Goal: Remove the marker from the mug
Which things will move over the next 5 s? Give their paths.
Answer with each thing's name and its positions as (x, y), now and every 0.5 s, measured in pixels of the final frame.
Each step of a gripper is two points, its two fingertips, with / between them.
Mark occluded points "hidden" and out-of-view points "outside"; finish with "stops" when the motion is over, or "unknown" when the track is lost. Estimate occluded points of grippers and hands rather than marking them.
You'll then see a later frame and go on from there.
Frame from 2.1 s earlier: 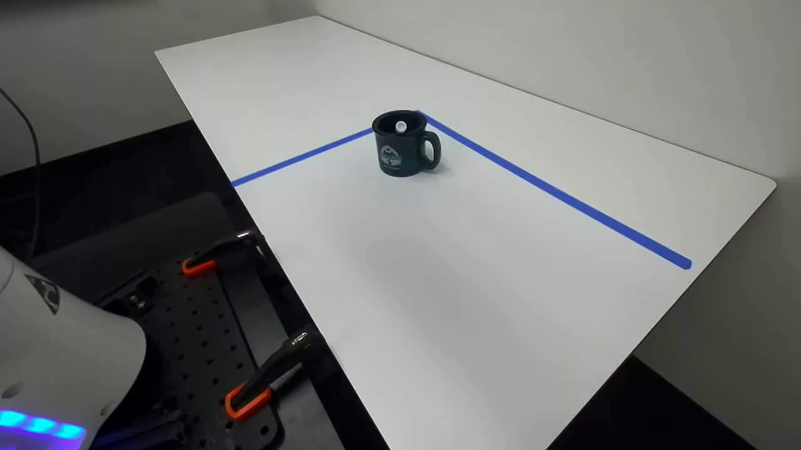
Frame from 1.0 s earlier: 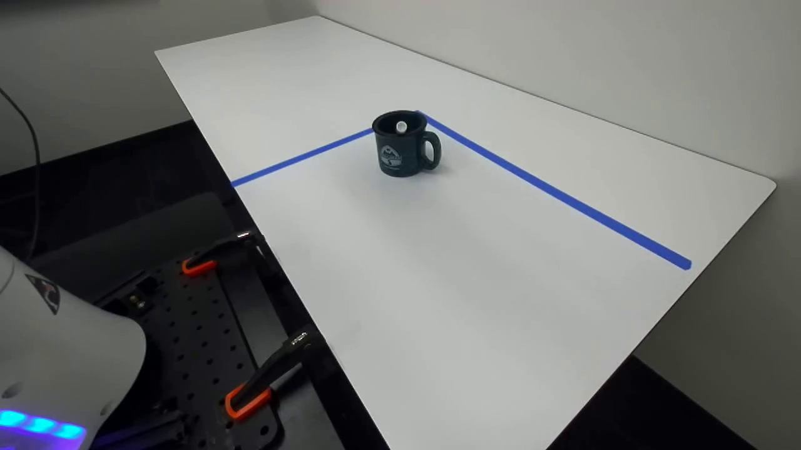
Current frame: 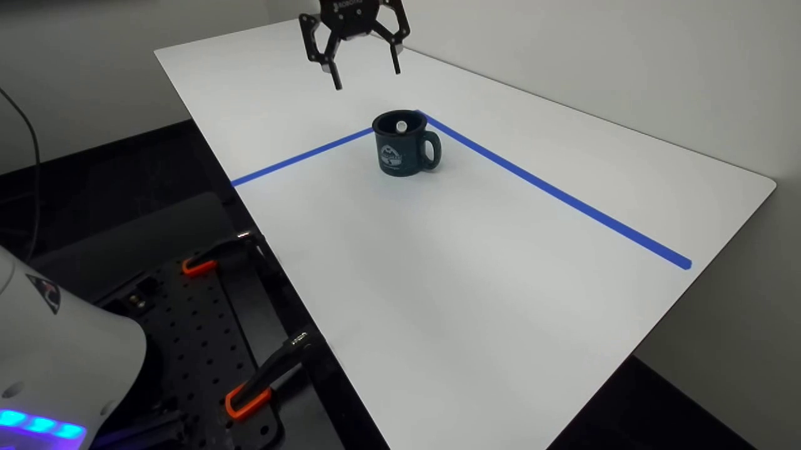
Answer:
white marker with brown cap: (400, 138) (400, 138) (400, 138) (402, 137) (412, 136) stops
gripper: (395, 74)/(342, 88) (404, 92)/(356, 106) (411, 106)/(365, 118) (415, 114)/(371, 125) (414, 118)/(385, 126) (424, 111)/(389, 121) (437, 101)/(401, 112) (440, 108)/(406, 117) (436, 114)/(407, 122) (431, 120)/(408, 126) (429, 127)/(405, 133)

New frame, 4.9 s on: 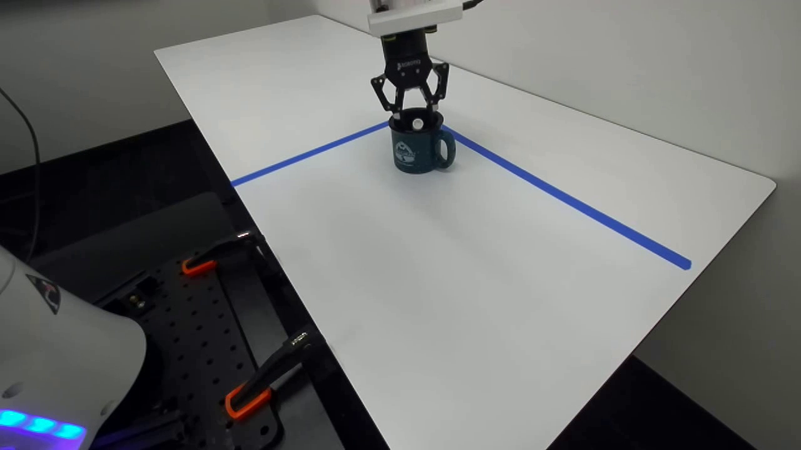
white marker with brown cap: (417, 135) (418, 133) (418, 124) (422, 93) (451, 80) (449, 115) (443, 143) (451, 147) (459, 164) (459, 187) (448, 192)
gripper: (430, 125)/(405, 131) (422, 131)/(413, 133) (422, 121)/(413, 123) (426, 87)/(416, 90) (456, 76)/(444, 79) (452, 118)/(440, 119) (450, 146)/(438, 145) (455, 166)/(444, 165) (463, 179)/(452, 178) (464, 197)/(454, 196) (474, 196)/(445, 194)

